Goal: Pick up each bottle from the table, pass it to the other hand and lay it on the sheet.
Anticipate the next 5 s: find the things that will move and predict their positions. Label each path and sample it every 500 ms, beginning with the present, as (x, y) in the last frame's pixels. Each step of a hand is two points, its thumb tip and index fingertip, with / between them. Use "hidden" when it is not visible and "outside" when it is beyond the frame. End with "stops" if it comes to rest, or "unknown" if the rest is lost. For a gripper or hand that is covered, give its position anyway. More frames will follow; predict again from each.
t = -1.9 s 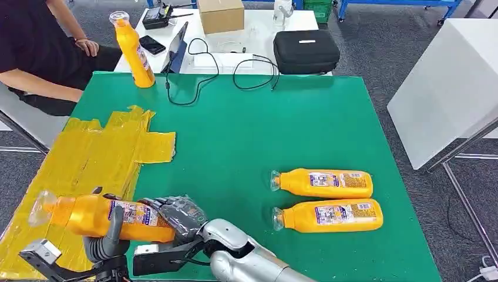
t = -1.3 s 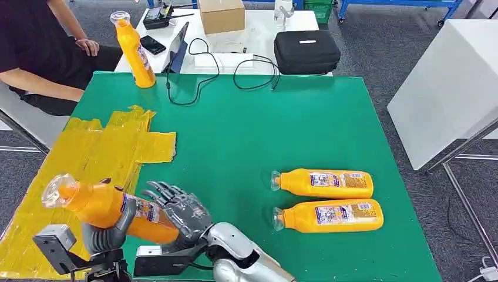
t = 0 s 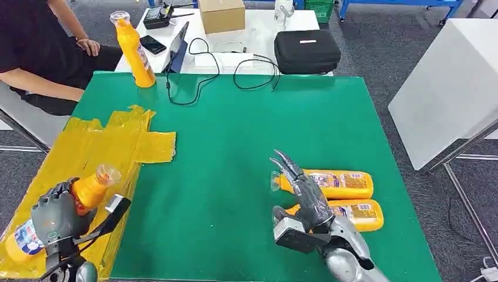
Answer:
orange detergent bottle: (61, 217) (98, 213) (99, 214) (99, 214) (99, 214) (109, 214) (111, 213) (111, 213) (111, 213) (111, 213) (109, 209)
left robot hand: (93, 212)/(76, 180) (122, 218)/(119, 184) (123, 220)/(121, 184) (124, 220)/(121, 185) (124, 220)/(121, 185) (134, 223)/(129, 183) (148, 224)/(133, 185) (151, 219)/(133, 184) (147, 213)/(127, 178) (132, 203)/(107, 165) (122, 201)/(95, 164)
right robot hand: (276, 210)/(270, 159) (282, 213)/(276, 162) (283, 214)/(277, 162) (283, 214)/(277, 162) (283, 214)/(277, 162) (291, 224)/(292, 170) (324, 266)/(324, 203) (336, 275)/(328, 208) (336, 277)/(329, 212) (331, 277)/(326, 213) (328, 277)/(326, 213)
human hand on the left: (93, 95)/(100, 103) (93, 95)/(100, 103) (93, 95)/(100, 103) (93, 95)/(100, 103) (93, 95)/(100, 103) (96, 95)/(102, 103) (95, 97)/(101, 105) (94, 97)/(100, 105) (85, 92)/(94, 99) (55, 92)/(71, 101) (77, 182)/(62, 205)

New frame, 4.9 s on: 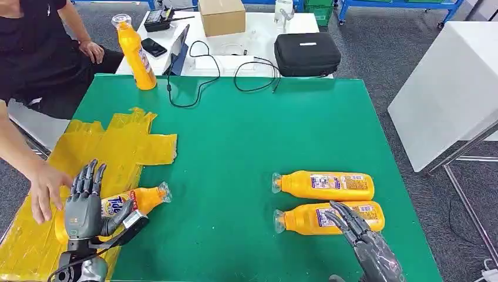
orange detergent bottle: (111, 213) (103, 192) (70, 84) (101, 58) (111, 58) stops
orange detergent bottle: (330, 217) (330, 217) (330, 217) (330, 217) (330, 217) (330, 217) (330, 217) (331, 238) (332, 252) stops
orange detergent bottle: (324, 184) (324, 184) (324, 184) (324, 184) (324, 184) (324, 184) (324, 184) (324, 184) (323, 188) (321, 194) (321, 196)
left robot hand: (130, 203)/(104, 164) (92, 197)/(56, 160) (92, 196)/(59, 152) (95, 196)/(63, 150) (97, 194)/(69, 147) (100, 190)/(76, 145) (107, 181)/(86, 136) (111, 178)/(91, 133) (108, 182)/(88, 136) (103, 188)/(81, 142) (99, 192)/(77, 145)
right robot hand: (330, 277)/(325, 212) (321, 275)/(331, 216) (337, 271)/(350, 215) (356, 269)/(367, 212) (365, 254)/(374, 201) (371, 237)/(379, 188) (348, 205)/(359, 165) (330, 201)/(336, 165) (323, 210)/(324, 172) (317, 216)/(315, 171) (312, 217)/(308, 169)
human hand on the left: (75, 185)/(61, 209) (85, 167)/(66, 189) (82, 92)/(88, 108) (103, 72)/(113, 90) (101, 81)/(109, 96) (93, 93)/(97, 104) stops

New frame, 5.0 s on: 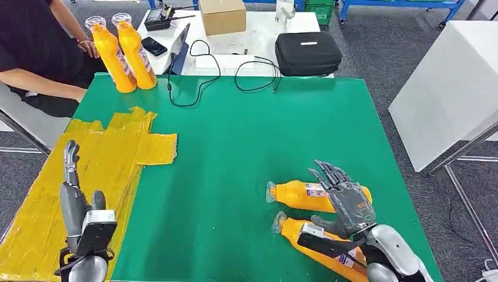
left robot hand: (99, 192)/(77, 145) (98, 192)/(77, 145) (98, 192)/(76, 145) (98, 192)/(76, 145) (98, 192)/(76, 145) (96, 193)/(74, 146) (92, 197)/(69, 151) (87, 200)/(63, 156) (80, 203)/(54, 159) (74, 205)/(48, 160) (68, 206)/(40, 162)
right robot hand: (312, 217)/(308, 169) (312, 217)/(308, 169) (311, 217)/(308, 168) (311, 217)/(308, 168) (311, 217)/(308, 168) (306, 223)/(304, 173) (289, 240)/(293, 187) (273, 258)/(281, 202) (279, 259)/(293, 203) (282, 261)/(297, 204) (299, 277)/(312, 217)

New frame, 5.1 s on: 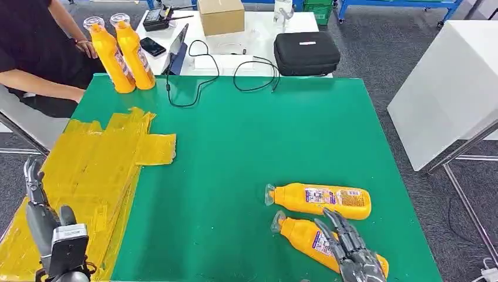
left robot hand: (66, 206)/(38, 163) (61, 207)/(33, 163) (61, 206)/(33, 162) (63, 204)/(34, 161) (64, 201)/(36, 158) (71, 194)/(47, 150) (75, 189)/(53, 146) stops
right robot hand: (303, 281)/(315, 220) (320, 281)/(332, 231) (327, 281)/(340, 237) (334, 281)/(346, 248) (340, 281)/(351, 256) (352, 281)/(364, 251) (361, 281)/(374, 246) (366, 281)/(379, 245) stops

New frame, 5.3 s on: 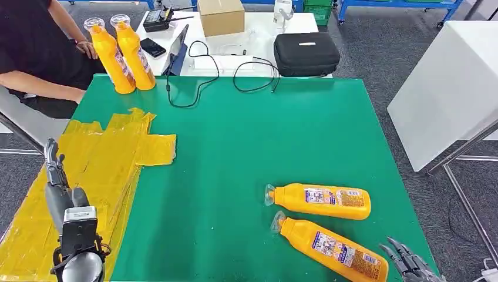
left robot hand: (78, 188)/(56, 144) (82, 189)/(64, 144) (85, 188)/(67, 143) (85, 189)/(67, 145) (86, 193)/(68, 148) (82, 196)/(65, 151) (81, 196)/(63, 150) (77, 196)/(60, 149) (72, 197)/(55, 149) (67, 198)/(50, 149) (65, 199)/(48, 149)
right robot hand: (366, 281)/(380, 245) (348, 281)/(353, 249) (340, 281)/(344, 245) (337, 281)/(338, 242) (338, 281)/(339, 242) (345, 281)/(349, 244) (346, 281)/(352, 247) (349, 281)/(358, 250) (352, 281)/(365, 252) stops

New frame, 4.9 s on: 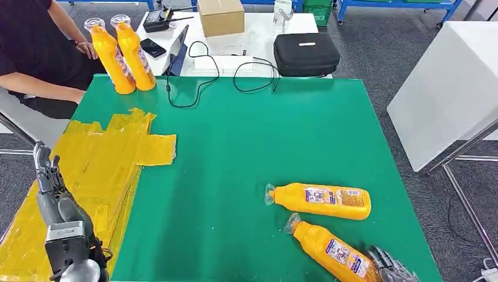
right robot hand: (354, 281)/(368, 252) (354, 281)/(368, 252) (354, 281)/(369, 258) (354, 281)/(371, 264) (347, 281)/(363, 255) stops
human hand on the left: (93, 96)/(98, 106) (93, 96)/(98, 106) (93, 96)/(98, 106) (93, 96)/(98, 106) (93, 96)/(98, 106) (94, 96)/(99, 106) (103, 92)/(108, 101) (101, 83)/(108, 91) (100, 76)/(107, 84) stops
human hand on the right: (80, 51)/(89, 59) (81, 51)/(90, 59) (81, 51)/(90, 59) (80, 51)/(90, 59) (80, 51)/(89, 60) (79, 51)/(88, 59) (89, 71)/(95, 76) (92, 71)/(101, 77) stops

